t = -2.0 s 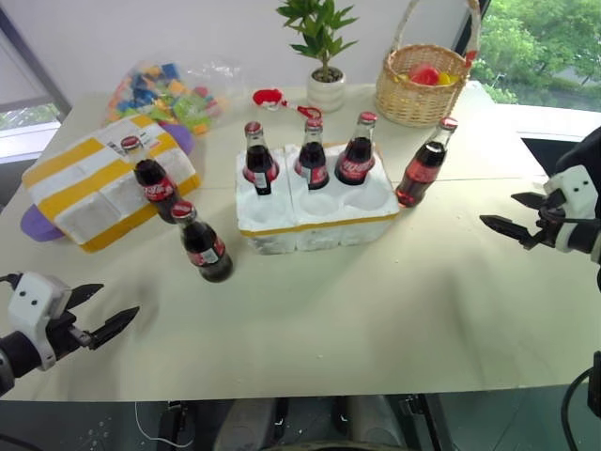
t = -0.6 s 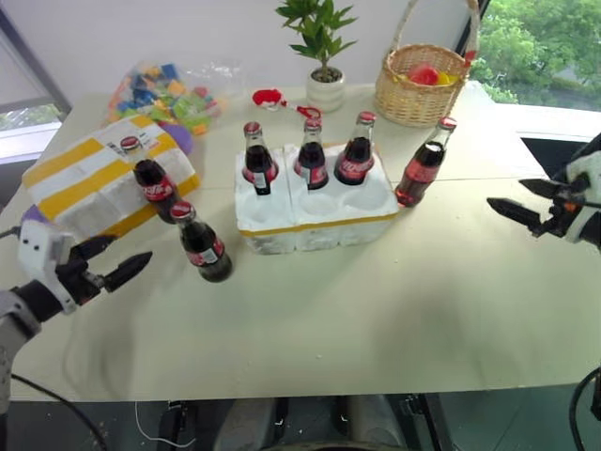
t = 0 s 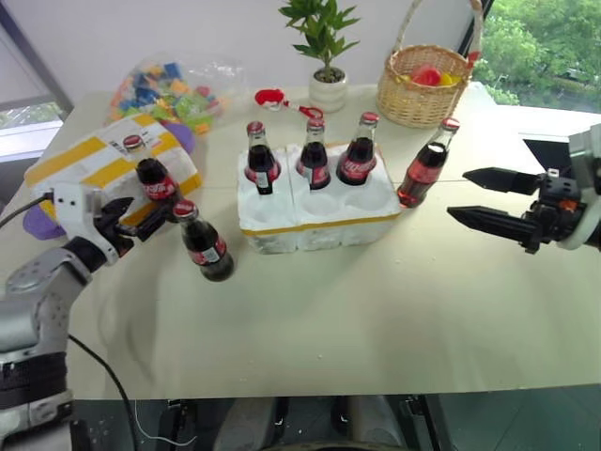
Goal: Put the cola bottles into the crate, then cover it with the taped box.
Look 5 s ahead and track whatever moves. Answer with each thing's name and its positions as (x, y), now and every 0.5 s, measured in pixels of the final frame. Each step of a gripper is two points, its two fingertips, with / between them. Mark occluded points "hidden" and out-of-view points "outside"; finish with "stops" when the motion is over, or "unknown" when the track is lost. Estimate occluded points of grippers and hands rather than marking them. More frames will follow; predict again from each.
glass cola bottle: (155, 184) (155, 184) (156, 184) (157, 183) (157, 182) (187, 125) (254, 148) (255, 159) (259, 175) (266, 196) (263, 198)
left gripper: (134, 197)/(172, 205) (144, 182)/(183, 186) (148, 183)/(187, 187) (150, 183)/(188, 188) (152, 182)/(185, 186) (195, 130)/(220, 148) (260, 148)/(281, 171) (258, 154)/(276, 183) (263, 171)/(278, 202) (249, 163)/(255, 199) (199, 171)/(211, 210)
right gripper: (462, 175)/(446, 210) (462, 182)/(444, 215) (456, 183)/(438, 216) (450, 183)/(432, 218) (446, 182)/(428, 217) (457, 194)/(437, 226) (488, 207)/(460, 238) (487, 203)/(457, 234) (484, 193)/(454, 222) (461, 187)/(437, 219) (422, 191)/(409, 229)

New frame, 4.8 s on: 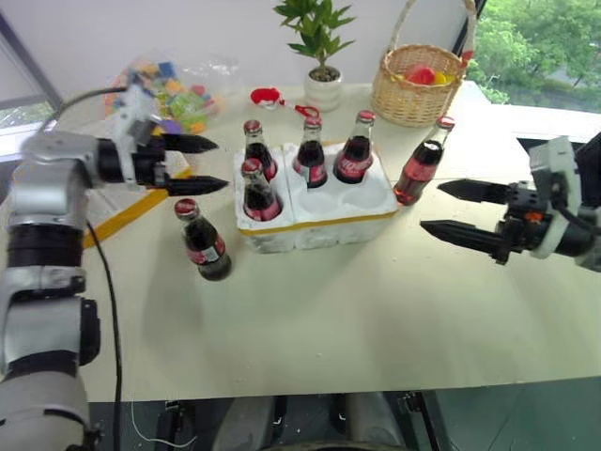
glass cola bottle: (260, 198) (267, 197) (267, 197) (267, 197) (267, 197) (267, 197) (269, 196) (269, 195) (270, 195) stops
glass cola bottle: (204, 245) (208, 243) (207, 243) (208, 250) (230, 244) (276, 209) (276, 202) (270, 167) (300, 140) (316, 142) (324, 142)
glass cola bottle: (422, 164) (427, 166) (428, 166) (428, 166) (427, 166) (425, 166) (428, 167) (431, 167) stops
white foam box with yellow tape: (101, 179) (109, 175) (109, 175) (108, 176) (107, 176) (105, 176) (108, 174) (112, 172) (113, 171) (117, 170) (120, 170)
left gripper: (219, 146)/(230, 183) (169, 210)/(182, 251) (185, 228)/(201, 264) (208, 239)/(228, 269) (234, 236)/(258, 266) (282, 208)/(308, 238) (281, 201)/(303, 233) (278, 167)/(300, 203) (309, 144)/(333, 172) (323, 144)/(346, 168) (328, 142)/(349, 166)
right gripper: (437, 186)/(419, 223) (400, 199)/(395, 239) (398, 206)/(393, 246) (402, 209)/(395, 249) (400, 209)/(393, 250) (398, 213)/(391, 254) (402, 218)/(393, 258) (406, 216)/(394, 256) (406, 215)/(393, 253) stops

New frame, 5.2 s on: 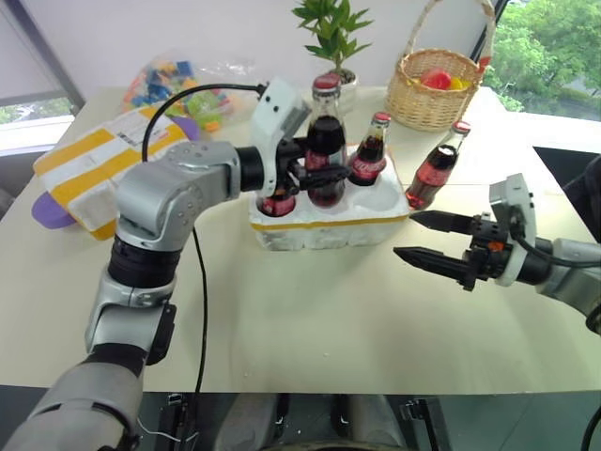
glass cola bottle: (275, 194) (275, 194) (275, 194) (272, 195) (272, 195) (264, 197) (257, 199) stops
glass cola bottle: (326, 147) (334, 159) (328, 179) (328, 190) (328, 191) (320, 190) (314, 192) stops
glass cola bottle: (435, 168) (435, 168) (434, 171) (434, 170) (433, 169) (425, 167) (417, 163) (418, 163) (426, 157) (429, 106) (383, 159)
white foam box with yellow tape: (120, 170) (124, 173) (125, 174) (118, 172) (116, 173) (108, 176) (100, 180) stops
left gripper: (331, 146)/(352, 171) (332, 144)/(361, 177) (332, 143)/(359, 169) (278, 114)/(295, 148) (224, 168)/(234, 206) (206, 190)/(216, 230) (212, 190)/(222, 231) (214, 189)/(224, 231) (217, 188)/(228, 229) (222, 187)/(232, 227) (222, 185)/(234, 226)
right gripper: (408, 215)/(393, 249) (414, 210)/(396, 241) (423, 209)/(403, 239) (432, 208)/(413, 240) (452, 186)/(425, 204) (450, 174)/(421, 183) (429, 168)/(402, 174) (419, 159)/(391, 164) (424, 157)/(397, 164) (417, 108)/(386, 121) (379, 161)/(351, 174)

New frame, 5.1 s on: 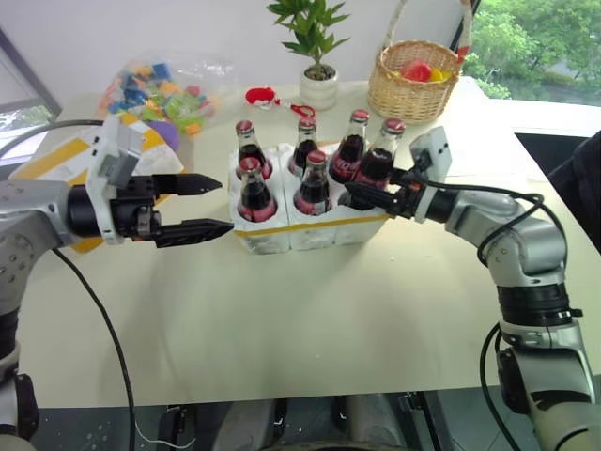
glass cola bottle: (374, 170) (364, 184) (366, 188) stops
white foam box with yellow tape: (98, 181) (98, 181) (102, 179) (108, 177) (105, 178) (107, 177) (155, 116) (203, 54) (258, 80) (293, 116) (317, 140)
left gripper: (223, 184)/(235, 225) (185, 183)/(205, 220) (93, 198)/(118, 226) (30, 226)/(47, 246) (41, 211)/(55, 230) (45, 213)/(54, 225) (69, 148)/(77, 159) (94, 83)/(101, 94) (146, 90)/(152, 102) (185, 108)/(189, 121) (211, 122)/(214, 134)
right gripper: (372, 172)/(344, 185) (397, 172)/(377, 202) (432, 160)/(417, 199) (437, 168)/(425, 206) (444, 165)/(428, 202) (441, 165)/(425, 200) (459, 185)/(440, 215) (477, 204)/(455, 229) (481, 207)/(458, 229) stops

